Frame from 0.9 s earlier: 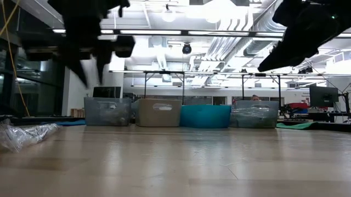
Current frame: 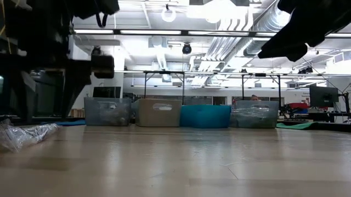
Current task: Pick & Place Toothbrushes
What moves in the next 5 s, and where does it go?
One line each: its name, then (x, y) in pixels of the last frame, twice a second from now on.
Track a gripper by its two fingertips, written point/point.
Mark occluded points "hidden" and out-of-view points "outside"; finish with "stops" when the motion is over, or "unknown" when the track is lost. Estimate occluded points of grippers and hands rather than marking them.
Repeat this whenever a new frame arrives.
toothbrush in clear plastic wrapper: (27, 135) (26, 135) (31, 131) (72, 116) (116, 101) (159, 86) hidden hidden hidden hidden hidden
robot's left gripper: (61, 118)/(29, 120) (51, 135)/(31, 136) (49, 131)/(46, 131) (113, 93)/(111, 93) (153, 83)/(152, 83) (157, 85)/(156, 86) (153, 102)/(152, 102) (152, 106)/(151, 106) (155, 100)/(148, 104) (152, 71)/(142, 74) (129, 47)/(118, 52)
robot's right gripper: (262, 51)/(259, 57) (262, 51)/(259, 56) (262, 51)/(259, 56) (262, 51)/(259, 56) (263, 51)/(260, 57) (263, 52)/(259, 57) (262, 52)/(259, 57) (262, 52)/(259, 57) (262, 51)/(259, 57) (254, 52)/(252, 57) (250, 57)/(247, 64)

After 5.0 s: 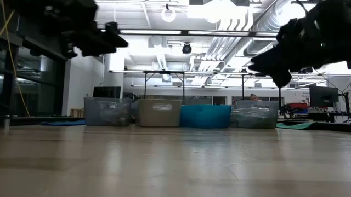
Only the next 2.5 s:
robot's left gripper: (127, 45)/(116, 51) (104, 39)/(95, 44) (96, 47)/(88, 53) (94, 50)/(87, 56) (96, 54)/(91, 60) (96, 55)/(91, 60)
robot's right gripper: (250, 59)/(248, 66) (257, 72)/(256, 78) (264, 79)/(264, 83) stops

